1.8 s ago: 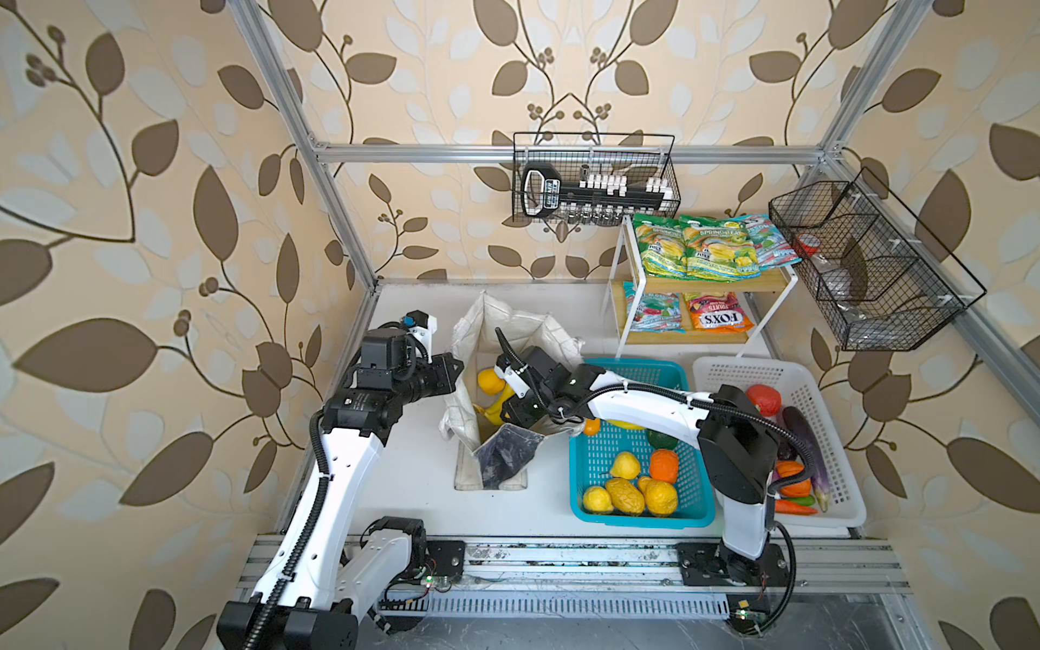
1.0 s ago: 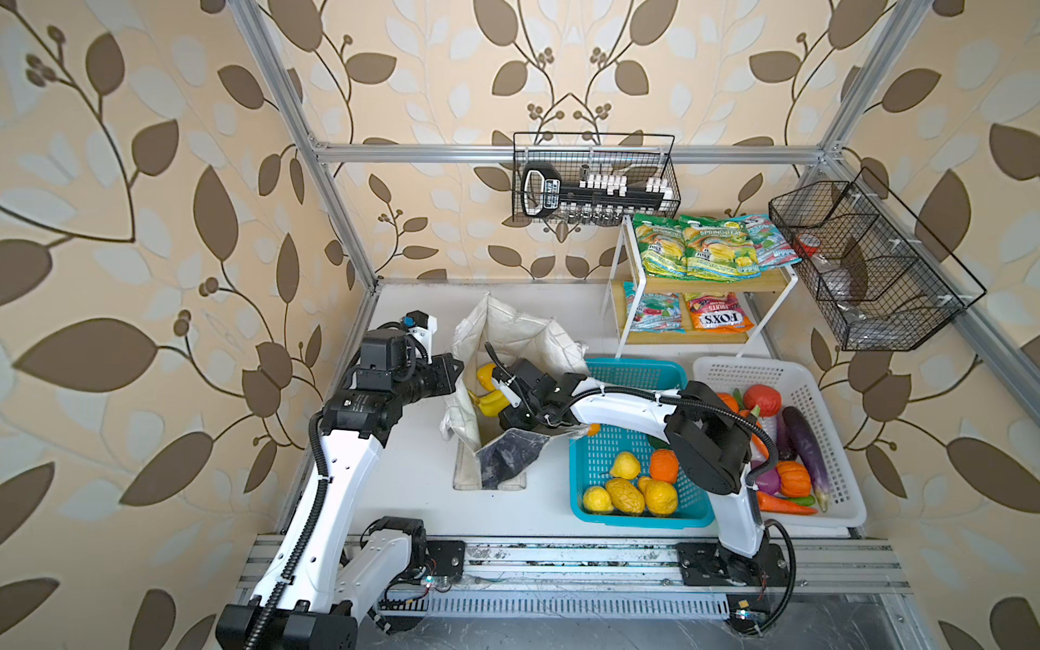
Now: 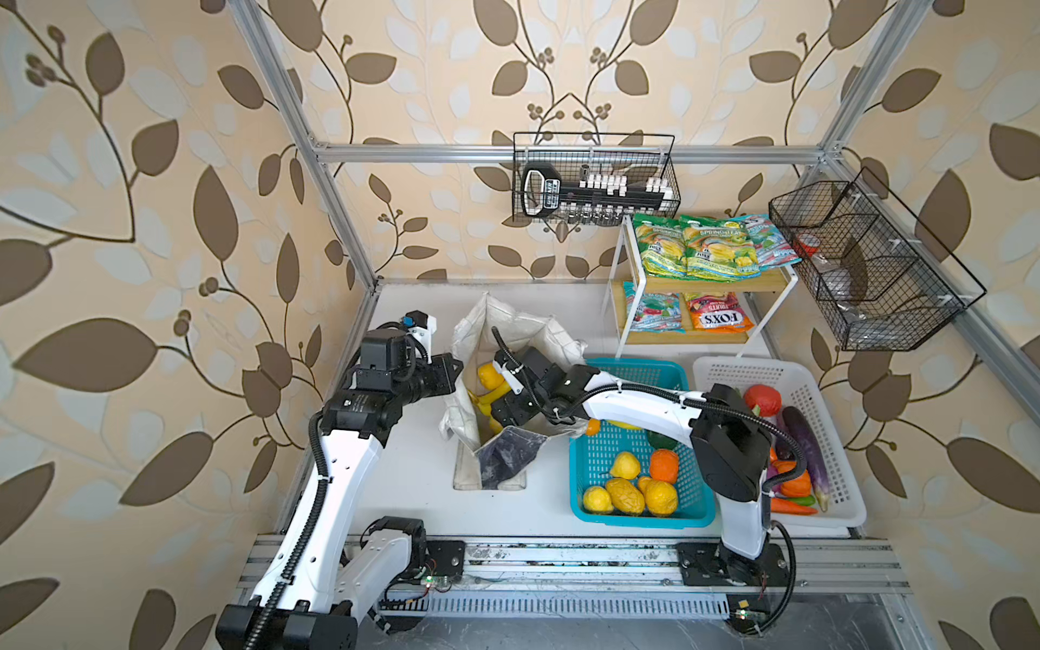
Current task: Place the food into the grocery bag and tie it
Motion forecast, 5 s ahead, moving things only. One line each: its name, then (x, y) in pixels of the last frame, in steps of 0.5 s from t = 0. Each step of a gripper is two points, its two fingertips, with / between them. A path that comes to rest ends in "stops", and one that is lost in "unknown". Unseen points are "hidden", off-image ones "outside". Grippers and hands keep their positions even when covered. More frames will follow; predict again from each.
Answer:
green and yellow candy packet: (720, 249) (720, 249) (720, 249) (720, 249) (720, 249) (720, 249) (720, 249) (717, 248) (704, 241) (686, 230) (602, 268)
right gripper: (491, 411)/(505, 395) (511, 385)/(528, 376) (584, 341)/(602, 337) (648, 297)/(665, 293) (689, 258)/(705, 253) (731, 252)/(747, 246) (730, 263)/(743, 256) (735, 264)/(742, 259) (721, 246)/(727, 243) (694, 218)/(700, 214) (604, 249)/(609, 246)

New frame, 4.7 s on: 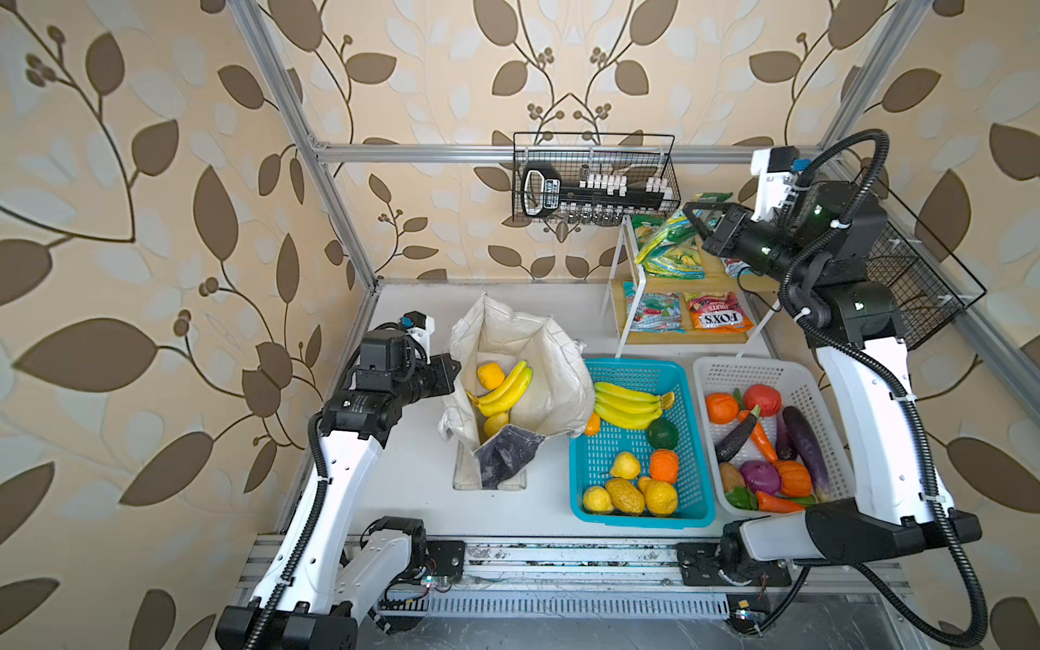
green and yellow candy packet: (679, 226) (551, 296) (502, 353) (485, 377) (488, 385) (497, 396) (503, 397) stops
right gripper: (682, 206)/(689, 203) (551, 278)/(556, 275) (499, 338)/(504, 333) (475, 361)/(480, 356) (476, 380)/(481, 375) (501, 391)/(506, 386) (516, 398)/(527, 387) (529, 387)/(545, 378) (560, 358)/(578, 355) (645, 307)/(663, 303) (694, 274)/(710, 269)

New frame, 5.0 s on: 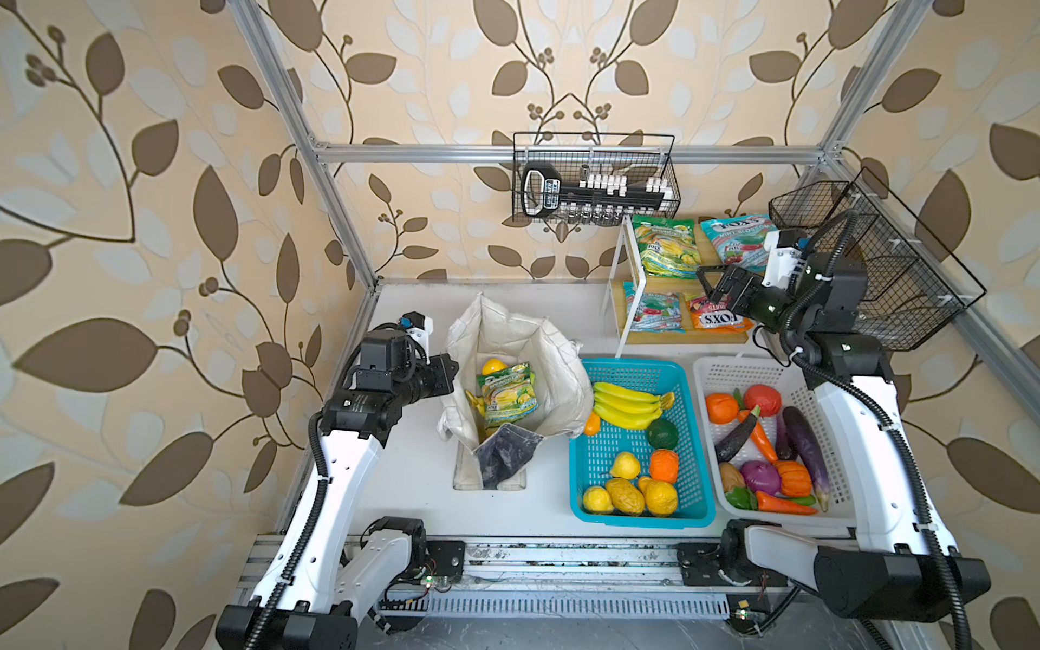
green and yellow candy packet: (668, 245) (668, 245) (668, 245) (668, 245) (670, 244) (674, 238) (686, 242) (700, 248) (703, 278) (639, 336) (586, 363)
right gripper: (697, 271)/(713, 266) (688, 267)/(703, 261) (684, 266)/(699, 260) (689, 266)/(695, 262) (694, 260)/(699, 256) (695, 246)/(700, 242) (703, 230)/(707, 226) (713, 219)/(718, 216) (714, 243)/(720, 240) (640, 309)/(645, 306) (580, 339)/(585, 335)

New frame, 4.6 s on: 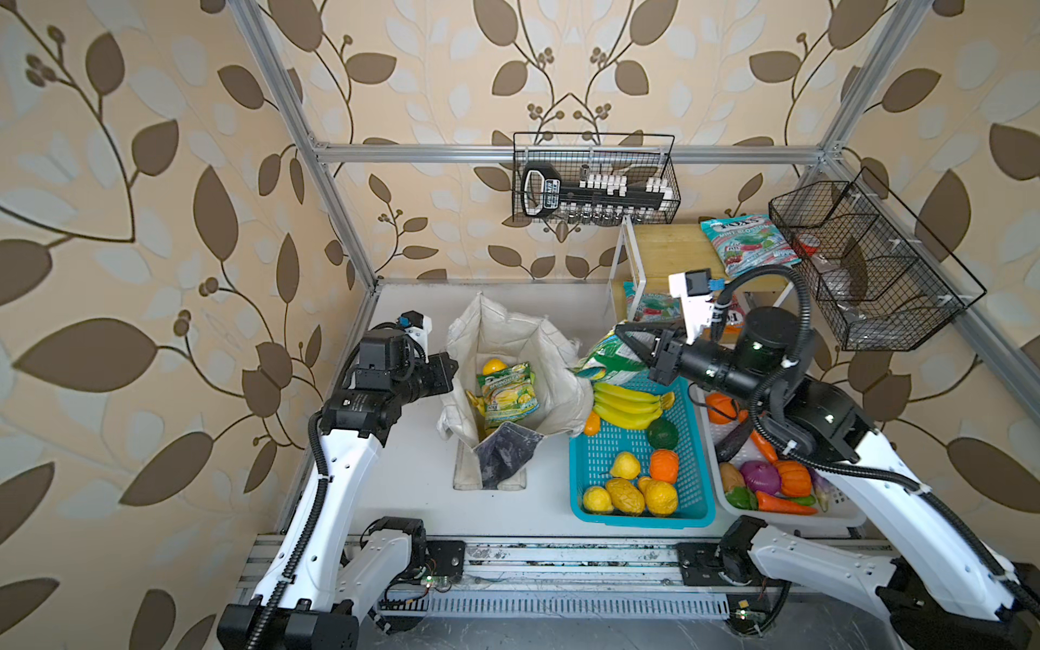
green and yellow candy packet: (614, 354) (576, 367) (538, 379) (506, 390) stops
right gripper: (614, 328)/(619, 325) (567, 342)/(572, 339) (520, 357)/(525, 352) (483, 372)/(488, 367) (512, 391)/(517, 386) (531, 396)/(539, 388) (533, 396)/(548, 382) (570, 365)/(588, 360) (616, 328)/(636, 328) (681, 279)/(701, 277) (716, 248)/(735, 243)

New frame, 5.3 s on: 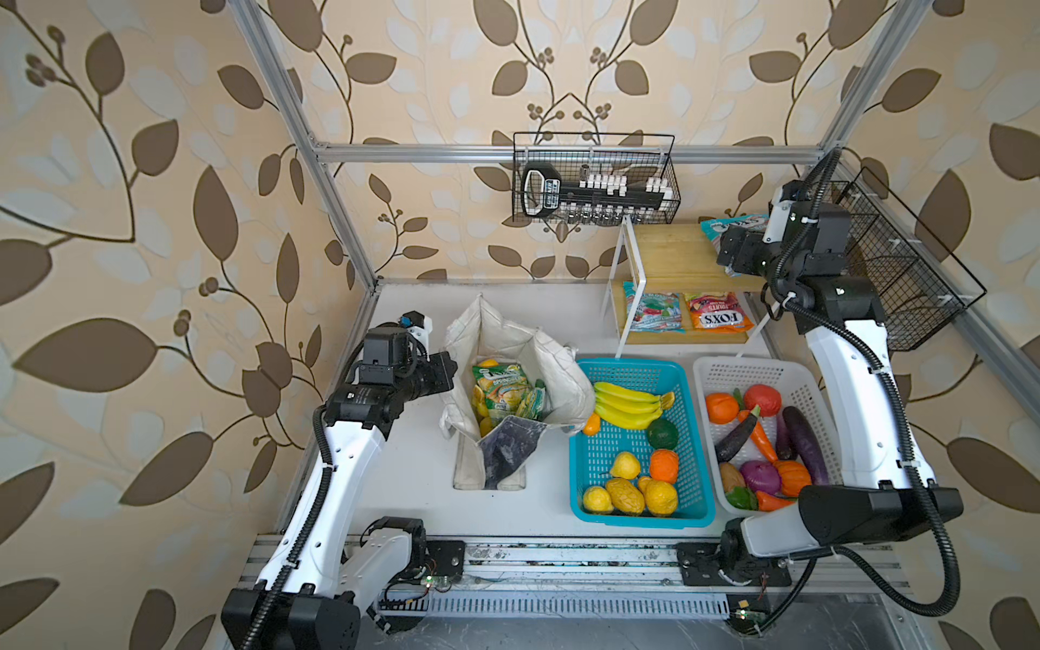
teal and red candy packet: (749, 245) (748, 245) (740, 246) (735, 248) (733, 249) (733, 249) (733, 249) (733, 249) (730, 249) (727, 249) (714, 255)
right gripper: (718, 239)/(736, 232) (723, 237)/(738, 229) (718, 243)/(731, 235) (715, 246)/(726, 238) (725, 244)/(735, 237) (739, 254)/(751, 247) (743, 265)/(756, 258) (745, 268)/(758, 260) (741, 269)/(754, 263) (741, 268)/(749, 265) (727, 260)/(733, 257)

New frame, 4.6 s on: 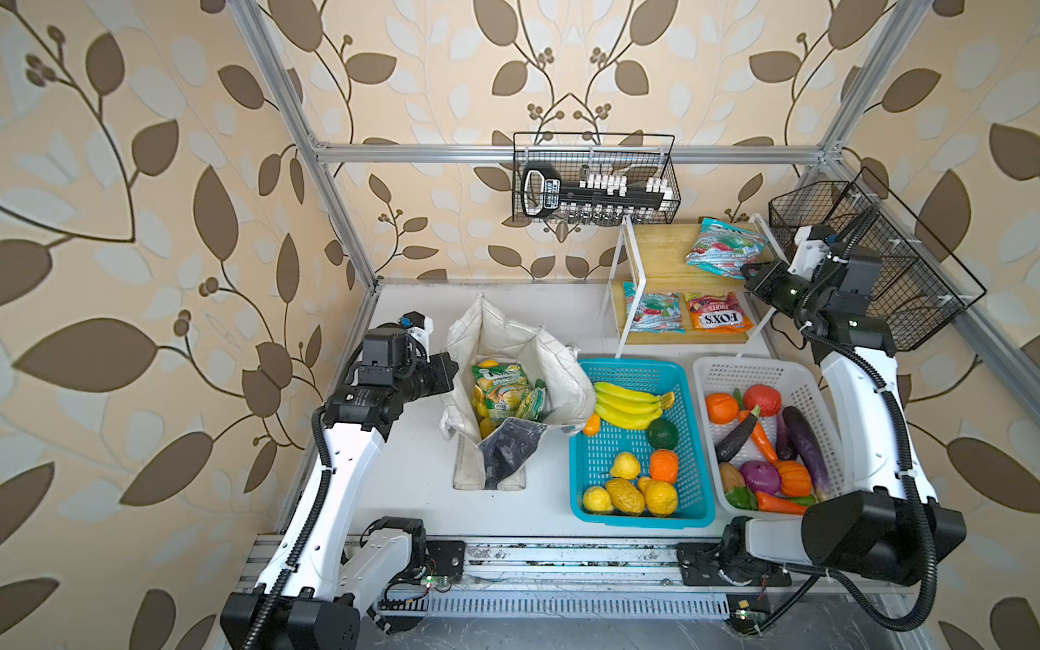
teal and red candy packet: (726, 249) (711, 257) (685, 272) (618, 313) (557, 351) (512, 378) (490, 381) (499, 385) (514, 387) stops
right gripper: (741, 268)/(748, 265) (723, 258)/(729, 255) (694, 259)/(700, 255) (622, 300)/(627, 297) (558, 336)/(563, 332) (512, 358)/(516, 354) (485, 365)/(490, 360) (491, 375)/(496, 370) (507, 382)/(512, 377) (517, 381)/(523, 375) (524, 384)/(537, 371)

